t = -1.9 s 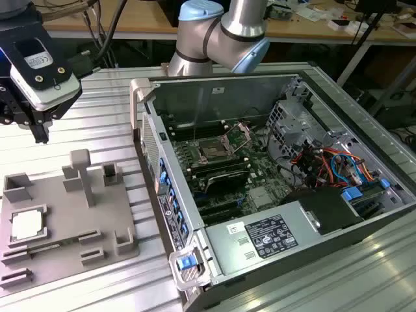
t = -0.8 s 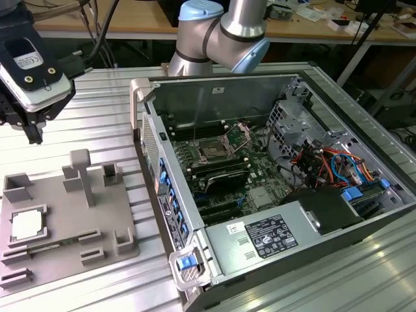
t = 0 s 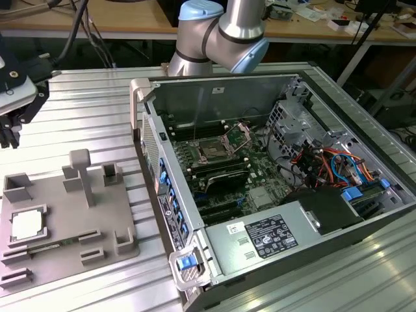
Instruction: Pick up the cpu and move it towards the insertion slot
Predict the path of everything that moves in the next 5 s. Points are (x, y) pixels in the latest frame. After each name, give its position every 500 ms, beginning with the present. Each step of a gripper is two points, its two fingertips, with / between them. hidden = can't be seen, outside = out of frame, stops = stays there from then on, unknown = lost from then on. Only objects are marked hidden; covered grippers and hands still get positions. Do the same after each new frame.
gripper: (17, 143)/(16, 143) (19, 144)/outside (21, 146)/outside (26, 151)/outside (26, 159)/outside (27, 168)/outside (28, 172)/outside (28, 172)/outside (30, 175)/outside (33, 181)/outside (35, 185)/outside

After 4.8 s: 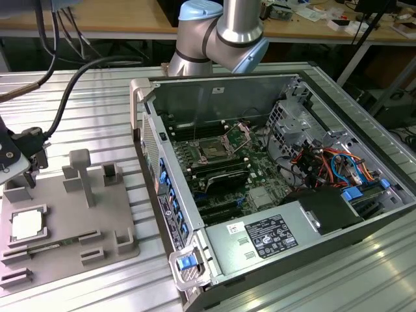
gripper: (34, 183)/outside (37, 187)/outside (38, 191)/outside (40, 192)/outside (40, 193)/outside (40, 193)/outside (40, 194)/outside (42, 197)/outside (44, 202)/outside (48, 207)/(1, 218) (50, 210)/(4, 221)

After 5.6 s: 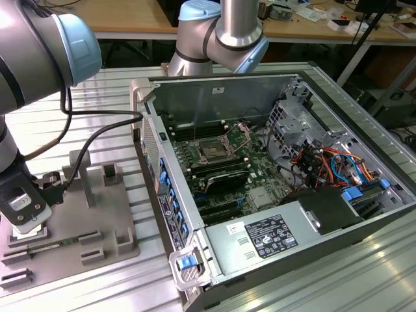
gripper: (51, 212)/(5, 222) (51, 212)/(6, 222) (51, 212)/(6, 222) (51, 213)/(6, 223) (52, 216)/(8, 226) (53, 217)/(8, 227) (53, 217)/(9, 227) (51, 218)/(12, 227) stops

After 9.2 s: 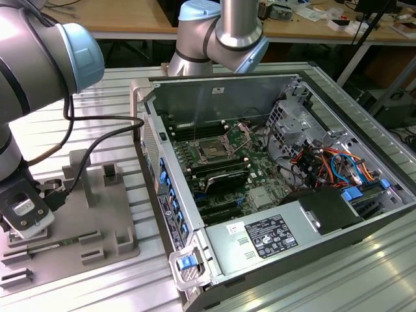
square silver CPU: hidden hidden hidden (22, 218) (20, 215) (17, 212) (15, 210) (14, 209) (14, 208) (12, 206) (10, 203)
gripper: (46, 218)/(16, 225) (44, 216)/(14, 223) (44, 216)/(14, 222) (42, 213)/(11, 220) (40, 209)/(8, 216) (37, 205)/(4, 212) (35, 202)/(1, 209) (35, 202)/(1, 209) (35, 202)/(1, 209) (33, 199)/outside (31, 196)/outside

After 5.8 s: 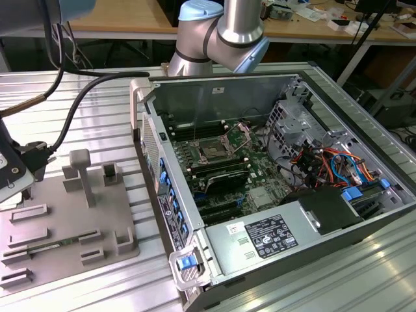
square silver CPU: (7, 199) (7, 199) (7, 198) (5, 195) (4, 192) (2, 188) (1, 185) (1, 183) (1, 181) stops
gripper: (29, 193)/outside (29, 193)/outside (29, 193)/outside (27, 191)/outside (26, 188)/outside (22, 182)/outside (22, 181)/outside (20, 179)/outside stops

